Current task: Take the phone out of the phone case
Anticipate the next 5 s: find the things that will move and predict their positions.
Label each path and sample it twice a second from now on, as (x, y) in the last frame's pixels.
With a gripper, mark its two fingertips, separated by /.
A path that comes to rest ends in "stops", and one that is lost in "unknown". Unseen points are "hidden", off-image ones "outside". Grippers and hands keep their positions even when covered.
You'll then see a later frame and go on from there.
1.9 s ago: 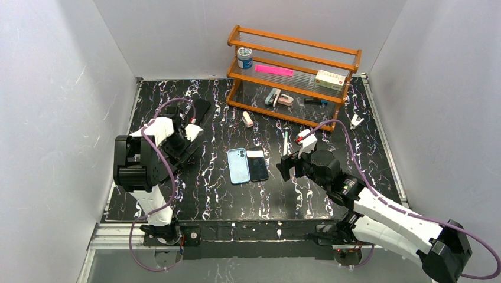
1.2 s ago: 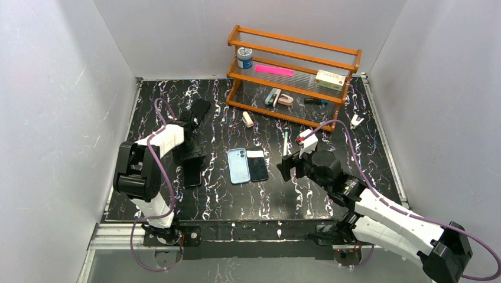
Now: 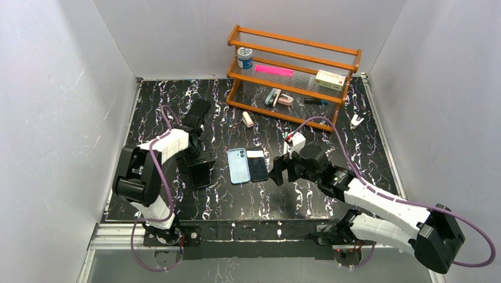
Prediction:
black smartphone: (200, 172) (200, 173) (211, 174) (217, 166) (227, 158) (242, 147) (249, 144) (247, 145) (246, 145) (245, 141) (244, 131)
black phone case: (200, 172) (200, 173) (211, 174) (217, 166) (227, 158) (242, 147) (249, 144) (247, 145) (246, 145) (245, 141) (244, 131)
left gripper: (212, 159)/(186, 166) (208, 159)/(187, 166) (213, 160)/(197, 170) (218, 154)/(205, 166) (224, 148)/(210, 161) (229, 137)/(214, 152) (235, 131)/(221, 146) (246, 128)/(232, 144) (246, 127)/(233, 140) (242, 124)/(234, 133) (237, 119)/(232, 126)
right gripper: (269, 173)/(278, 185) (259, 170)/(267, 182) (237, 177)/(248, 186) (224, 177)/(236, 185) (231, 168)/(232, 177) (251, 154)/(253, 161) (254, 152)/(258, 158) (251, 153)/(255, 158) (250, 153)/(255, 158) (250, 147)/(255, 154) (254, 148)/(252, 154)

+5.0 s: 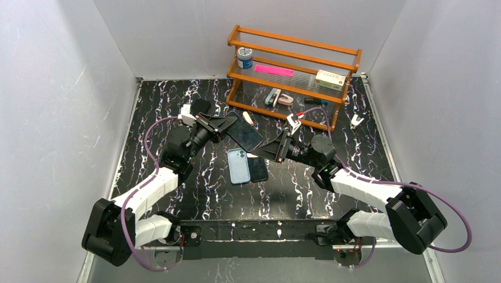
black smartphone: (244, 131) (245, 132) (245, 133) (244, 131) (243, 133) (243, 136) (242, 138) (240, 138) (240, 141) stops
black phone case: (244, 131) (245, 132) (245, 133) (244, 131) (243, 133) (243, 136) (242, 138) (240, 138) (240, 141) stops
left gripper: (237, 119)/(232, 126) (237, 119)/(232, 126) (237, 120)/(232, 127) (236, 118)/(230, 125) (236, 119)/(231, 127) (237, 121)/(231, 128) (238, 123)/(232, 129) (241, 123)/(236, 127) (244, 127)/(239, 131) (247, 131)/(242, 134) (247, 131)/(243, 134)
right gripper: (254, 148)/(252, 154) (252, 149)/(248, 156) (251, 149)/(247, 155) (249, 147)/(245, 154) (250, 149)/(247, 156) (252, 151)/(248, 158) (255, 154)/(251, 163) (259, 157)/(257, 173) (257, 158)/(253, 174) (254, 159)/(249, 174) (253, 158)/(247, 172)

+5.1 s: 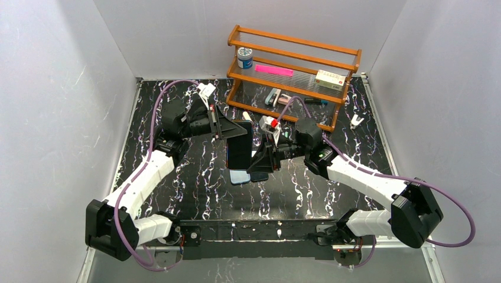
black smartphone: (240, 145) (239, 145) (239, 143) (240, 138) (242, 131) (244, 131) (245, 129) (251, 131) (258, 131) (265, 115) (268, 111)
black phone case: (240, 145) (239, 145) (239, 143) (240, 138) (242, 131) (244, 131) (245, 129) (251, 131) (258, 131) (265, 115) (268, 111)
left gripper: (247, 131)/(243, 134) (248, 130)/(243, 133) (247, 128)/(243, 131) (246, 122)/(241, 126) (243, 115)/(237, 120) (244, 116)/(239, 120) (245, 113)/(240, 118) (251, 116)/(246, 120) (258, 118)/(252, 124) (259, 122)/(250, 131) (256, 127)/(245, 138)
right gripper: (253, 158)/(247, 172) (253, 157)/(248, 170) (253, 155)/(250, 167) (258, 155)/(256, 165) (264, 156)/(265, 162) (258, 149)/(261, 154) (258, 147)/(261, 152) (256, 145)/(260, 149) (257, 135)/(262, 140) (264, 120)/(268, 125) (266, 116)/(270, 121)

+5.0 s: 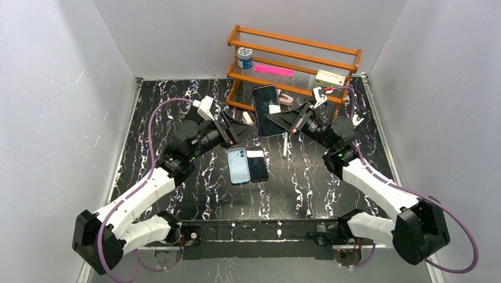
black smartphone: (268, 111) (269, 109) (270, 110) (269, 115) (270, 125) (276, 141) (280, 154) (278, 157) (276, 158) stops
black phone case: (268, 111) (269, 109) (270, 110) (269, 114) (261, 121) (237, 145) (219, 165) (219, 166) stops
left gripper: (256, 127)/(244, 139) (258, 130)/(245, 140) (260, 129)/(250, 139) (260, 121)/(255, 132) (258, 121)/(254, 130) (236, 140)/(233, 149) (218, 156)/(217, 165) (218, 158)/(216, 167) (218, 160)/(216, 169) (218, 160)/(216, 169) (217, 154)/(217, 167)
right gripper: (266, 116)/(270, 120) (268, 114)/(272, 119) (269, 115)/(273, 119) (269, 119)/(273, 124) (270, 130)/(274, 135) (275, 145)/(279, 150) (279, 157)/(283, 161) (278, 158)/(282, 164) (276, 158)/(279, 165) (274, 157)/(277, 165) (273, 150)/(272, 164)

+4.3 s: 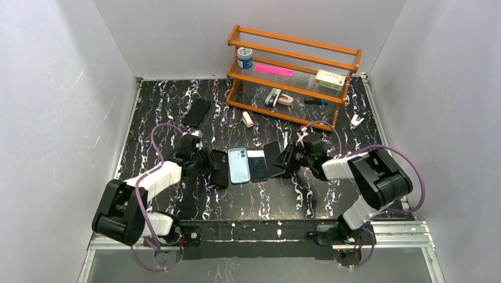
white pen with green cap: (286, 145) (286, 145) (286, 145) (286, 145) hidden hidden (283, 138) (280, 135) stops
left gripper: (218, 162)/(215, 170) (217, 156)/(217, 168) (217, 149)/(218, 166) (216, 144)/(219, 164) (211, 141)/(215, 162) (206, 138)/(212, 160) (204, 132)/(210, 154) (197, 116)/(205, 137) (200, 105)/(197, 124) (203, 103)/(189, 115) (208, 105)/(190, 112)
right gripper: (275, 159)/(278, 166) (273, 152)/(274, 165) (272, 146)/(269, 163) (271, 140)/(266, 162) (271, 135)/(266, 156) (271, 129)/(266, 151) (273, 120)/(266, 141) (271, 117)/(263, 138) (285, 114)/(275, 136) (293, 125)/(284, 147) (294, 127)/(286, 151)

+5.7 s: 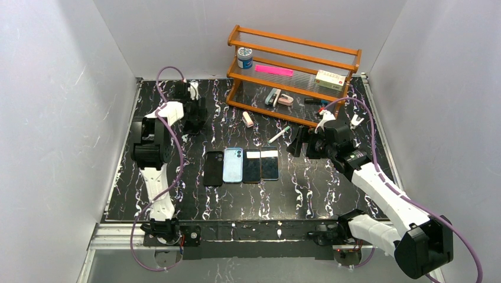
black cased phone: (195, 120) (191, 131) (188, 142) (186, 151) (186, 152) (193, 154) (198, 149) (205, 148) (211, 148) (214, 144) (218, 141)
left gripper: (206, 117)/(188, 118) (202, 126)/(183, 127) (198, 135)/(179, 136) (196, 141)/(176, 143) (196, 141)/(176, 144) (200, 140)/(181, 148) (201, 134)/(186, 145) (208, 135)/(193, 147) (215, 139)/(201, 152) (218, 136)/(205, 149) (221, 131)/(207, 145)
right gripper: (298, 129)/(287, 152) (296, 137)/(293, 155) (295, 144)/(298, 159) (293, 149)/(302, 161) (291, 150)/(301, 162) (281, 155)/(293, 164) (269, 155)/(282, 164) (249, 158)/(262, 165) (226, 162)/(239, 168) (221, 159)/(230, 166) (226, 152)/(229, 159)

